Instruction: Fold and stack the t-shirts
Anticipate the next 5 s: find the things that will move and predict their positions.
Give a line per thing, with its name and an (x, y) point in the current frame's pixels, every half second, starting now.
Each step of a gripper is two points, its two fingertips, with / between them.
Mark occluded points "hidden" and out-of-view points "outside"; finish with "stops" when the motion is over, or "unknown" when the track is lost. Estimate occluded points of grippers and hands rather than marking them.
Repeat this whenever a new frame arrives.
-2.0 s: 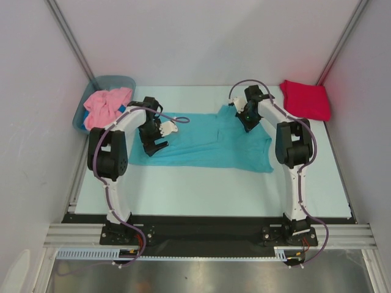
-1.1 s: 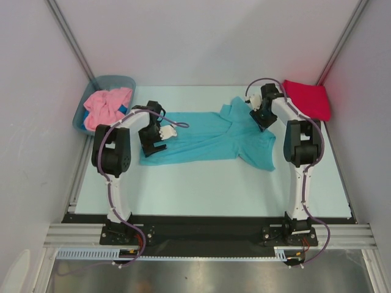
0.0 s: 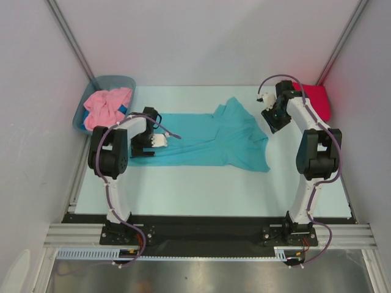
teal t-shirt: (206, 139) (201, 139) (201, 139) (201, 139) (205, 138) (210, 138) (212, 137) (215, 137) stops
robot's left gripper: (130, 140)/(131, 157) (126, 125)/(132, 142) (135, 111)/(146, 127) (137, 113)/(148, 129) (138, 113)/(149, 129) (139, 112)/(149, 128) (140, 112)/(151, 128) (149, 116)/(158, 132) (150, 118)/(159, 135) stops
robot's right gripper: (273, 132)/(278, 129) (267, 144)/(271, 140) (249, 137)/(251, 130) (251, 137)/(254, 131) (264, 136)/(267, 131) (271, 134)/(274, 129) (272, 122)/(277, 117) (246, 124)/(247, 123) (230, 129)/(233, 128) (227, 130)/(231, 128) (227, 131)/(231, 129)

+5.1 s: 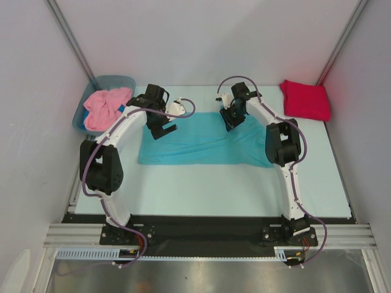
robot's right gripper: (227, 131)/(231, 128) (229, 128)/(229, 128) (228, 127)/(228, 127) (226, 124)/(226, 124) (225, 125)/(225, 125) (224, 126)/(224, 126) (221, 128)/(227, 124) (242, 120)/(244, 119) (253, 118)/(257, 116) (252, 122)/(253, 121) (252, 123)/(252, 123)

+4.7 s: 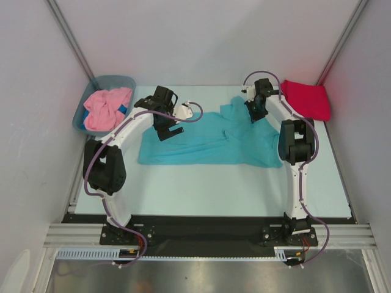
robot's right gripper: (252, 122)/(252, 122) (253, 124)/(253, 124) (256, 127)/(256, 127) (257, 146)/(257, 146) (255, 139)/(259, 135) (246, 140)/(250, 137) (244, 129)/(247, 126) (244, 131)/(246, 129) (242, 134)/(245, 132) (241, 139)/(243, 137) (236, 147)/(237, 146)

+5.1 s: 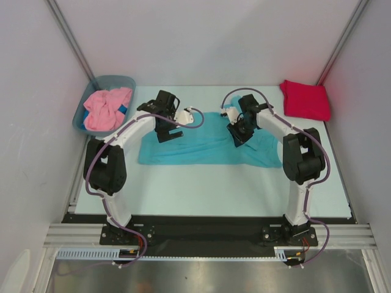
robot's right gripper: (236, 146)/(238, 144) (241, 133)/(243, 131) (242, 132)/(244, 130) (239, 135)/(241, 134) (243, 134)/(247, 132) (240, 139)/(245, 136) (240, 138)/(244, 136) (242, 139)/(245, 138) (244, 139)/(244, 139) (241, 140)/(241, 140) (243, 151)/(244, 151)

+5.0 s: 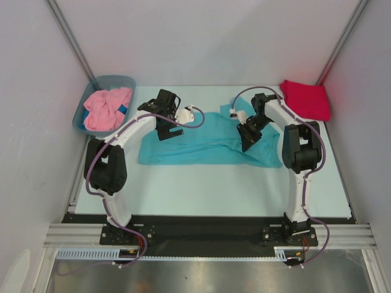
robot's right gripper: (243, 151)/(244, 151) (245, 149)/(247, 148) (248, 151)/(250, 149) (247, 146)/(250, 142) (245, 156)/(247, 150) (245, 165)/(247, 159) (246, 165)/(248, 159) (245, 164)/(247, 159) (244, 164)/(247, 159) (245, 162)/(246, 161) (246, 157)/(246, 157)

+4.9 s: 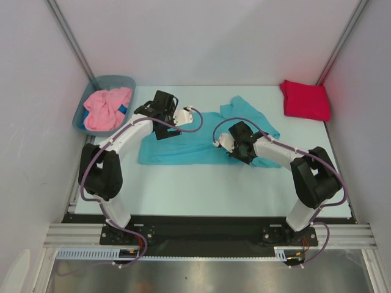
robot's left gripper: (158, 114)/(163, 133) (159, 113)/(164, 133) (160, 114)/(165, 134) (162, 112)/(166, 132) (162, 112)/(167, 132) (162, 112)/(167, 132) (162, 112)/(167, 132) (162, 113)/(167, 132) (164, 127)/(170, 144) (157, 132)/(163, 149) (154, 129)/(161, 146)
robot's right gripper: (246, 159)/(246, 159) (246, 144)/(246, 144) (249, 129)/(249, 129) (245, 126)/(245, 126) (244, 121)/(244, 121) (245, 119)/(245, 119) (244, 124)/(250, 112) (245, 126)/(257, 113) (261, 150)/(261, 150) (264, 151)/(264, 151) (263, 153)/(263, 153)

